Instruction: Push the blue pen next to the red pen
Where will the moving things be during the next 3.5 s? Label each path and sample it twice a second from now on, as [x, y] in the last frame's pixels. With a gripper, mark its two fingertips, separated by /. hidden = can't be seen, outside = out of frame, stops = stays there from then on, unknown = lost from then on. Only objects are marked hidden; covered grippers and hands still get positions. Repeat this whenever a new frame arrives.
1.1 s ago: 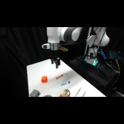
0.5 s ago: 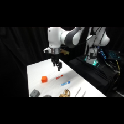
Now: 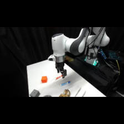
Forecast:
blue marker pen: [65, 84] [65, 84] [65, 83] [65, 83] [65, 83] [63, 81] [62, 78] [61, 77]
robot gripper: [58, 73]/[63, 78] [62, 78]/[68, 84] [63, 80]/[69, 86] [65, 82]/[70, 87] [66, 84]/[71, 88] [64, 80]/[69, 84] [62, 77]/[67, 80] [61, 75]/[65, 78]

